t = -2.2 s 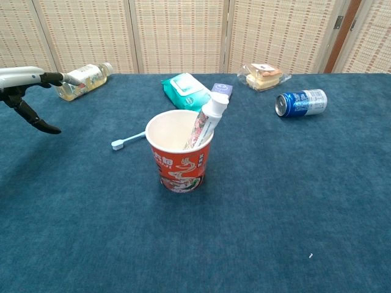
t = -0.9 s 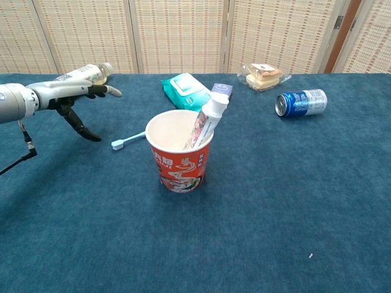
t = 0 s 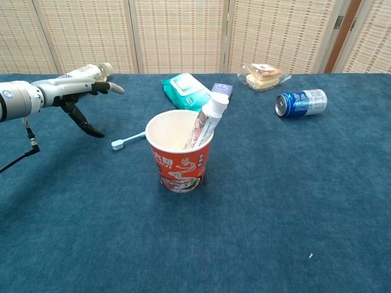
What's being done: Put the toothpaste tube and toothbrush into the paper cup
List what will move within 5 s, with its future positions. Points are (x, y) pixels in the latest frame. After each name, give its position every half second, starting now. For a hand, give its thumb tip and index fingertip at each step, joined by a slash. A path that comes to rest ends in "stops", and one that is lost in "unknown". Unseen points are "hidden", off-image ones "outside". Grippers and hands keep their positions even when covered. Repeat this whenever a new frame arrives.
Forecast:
five-fingered robot hand: (104, 136)/(123, 92) (109, 130)/(129, 85) (113, 132)/(131, 89) (117, 130)/(135, 89) (123, 134)/(141, 94) (127, 142)/(146, 102) (126, 144)/(143, 105) (121, 142)/(137, 102) (118, 140)/(135, 100) (119, 139)/(135, 100) (114, 138)/(129, 99)

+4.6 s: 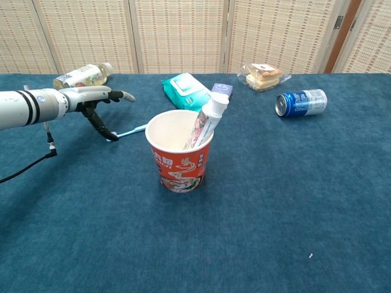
five-fingered robot hand: (119, 139)/(134, 100) (113, 137)/(127, 99) (108, 126)/(119, 88) (113, 124)/(124, 87) (116, 123)/(118, 107) (115, 127)/(118, 118) (114, 131)/(118, 123) (113, 132)/(114, 126) (113, 132)/(112, 126) (112, 132)/(109, 127) (107, 132)/(103, 127)

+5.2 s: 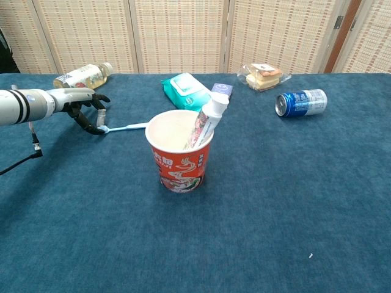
light blue toothbrush: (136, 126) (117, 125) (99, 129) stops
five-fingered robot hand: (104, 132)/(100, 126) (85, 131)/(81, 125) (58, 133)/(72, 110) (81, 110)/(91, 93) (96, 119)/(106, 96) (104, 127)/(113, 100) (101, 131)/(111, 104) (93, 133)/(103, 106) (87, 132)/(97, 104) (87, 130)/(96, 107) (94, 124)/(100, 118)

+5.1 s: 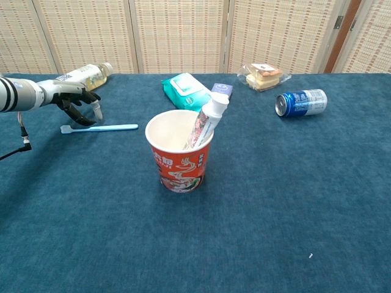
light blue toothbrush: (100, 128) (100, 128) (100, 128) (100, 128) (100, 128) (96, 131) (96, 132) (95, 132) (95, 127) (92, 117) (83, 100)
five-fingered robot hand: (95, 123)/(101, 119) (97, 125)/(101, 121) (97, 127)/(103, 123) (98, 130)/(104, 124) (98, 132)/(102, 125) (98, 133)/(98, 128) (97, 134)/(97, 129) (97, 135)/(96, 129) (97, 130)/(96, 125) (94, 120)/(93, 114) (86, 104)/(85, 97)

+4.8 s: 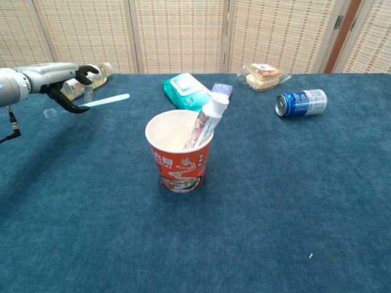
light blue toothbrush: (87, 106) (76, 90) (81, 75) (95, 60) (121, 47) (155, 51) (184, 55) (203, 67) (208, 82) (213, 89) (212, 93)
five-fingered robot hand: (89, 109)/(89, 103) (78, 93)/(77, 87) (84, 77)/(82, 71) (97, 62)/(95, 56) (121, 49)/(119, 42) (155, 54)/(152, 48) (185, 57)/(181, 51) (203, 71)/(199, 65) (209, 84)/(205, 79) (213, 92)/(209, 87) (212, 95)/(208, 89)

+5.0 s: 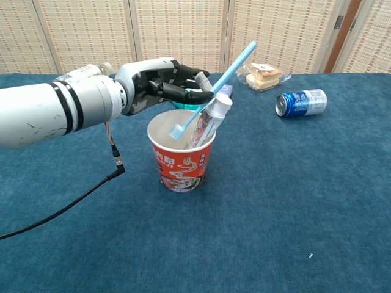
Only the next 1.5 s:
light blue toothbrush: (213, 91) (196, 122) (192, 131) (192, 131)
five-fingered robot hand: (213, 95)/(208, 90) (198, 86)/(207, 81) (173, 75)/(188, 66) (101, 70)/(123, 62)

